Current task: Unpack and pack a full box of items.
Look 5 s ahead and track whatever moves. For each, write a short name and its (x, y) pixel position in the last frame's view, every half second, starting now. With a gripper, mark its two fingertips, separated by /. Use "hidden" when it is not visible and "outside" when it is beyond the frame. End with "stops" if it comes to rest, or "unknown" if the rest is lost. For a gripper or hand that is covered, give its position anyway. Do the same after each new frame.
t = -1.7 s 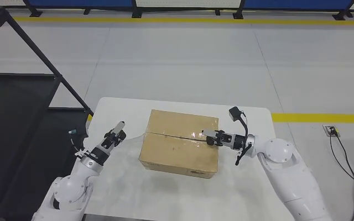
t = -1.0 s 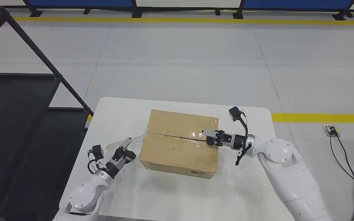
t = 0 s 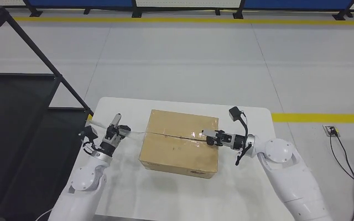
clear packing tape strip: (117, 131) (130, 125) (143, 120) (155, 114) (170, 131) (177, 136) (178, 136) (178, 136) (179, 139) stops
robot's left gripper: (126, 127)/(118, 114) (127, 120)/(122, 109) (136, 119)/(137, 112) (149, 122)/(156, 116) (157, 125)/(165, 119) (146, 121)/(145, 114) (141, 128)/(137, 120) (155, 128)/(155, 119) (157, 129)/(158, 119) (156, 129)/(157, 119) (149, 129)/(147, 119)
robot's right gripper: (203, 131)/(208, 137) (203, 131)/(208, 137) (203, 131)/(208, 137) (203, 131)/(208, 137) (203, 131)/(208, 137) (207, 128)/(210, 133) (210, 122)/(211, 127) (197, 119)/(200, 125) (187, 126)/(194, 134) (186, 127)/(196, 136) (178, 128)/(187, 137)

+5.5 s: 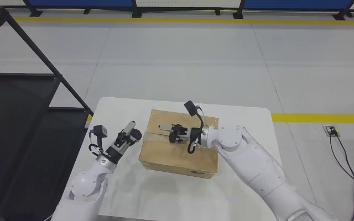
robot's left gripper: (138, 131)/(132, 121) (136, 133)/(130, 123) (138, 133)/(132, 122) (141, 131)/(136, 121) (143, 131)/(139, 120) (144, 130)/(140, 119) (139, 128)/(134, 118) (132, 128)/(125, 118) (125, 131)/(116, 121) (122, 133)/(112, 123) (120, 135)/(109, 126)
robot's right gripper: (160, 126)/(171, 136) (146, 128)/(159, 137) (154, 131)/(167, 138) (170, 130)/(182, 139) (183, 129)/(196, 139) (193, 129)/(206, 140) (207, 127)/(216, 138) (205, 129)/(209, 138) (172, 125)/(186, 135) (154, 125)/(172, 134) (141, 122)/(160, 131)

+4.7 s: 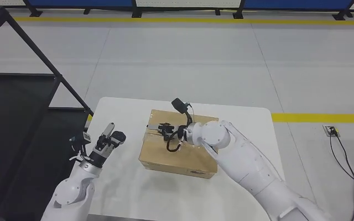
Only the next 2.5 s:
robot's left gripper: (122, 133)/(111, 123) (119, 137)/(107, 127) (120, 138)/(109, 128) (124, 138)/(113, 128) (127, 138)/(117, 128) (129, 137)/(120, 128)
robot's right gripper: (147, 125)/(166, 134) (137, 120)/(157, 130) (133, 122)/(152, 133) (143, 123)/(161, 133) (161, 125)/(179, 135) (184, 121)/(200, 135)

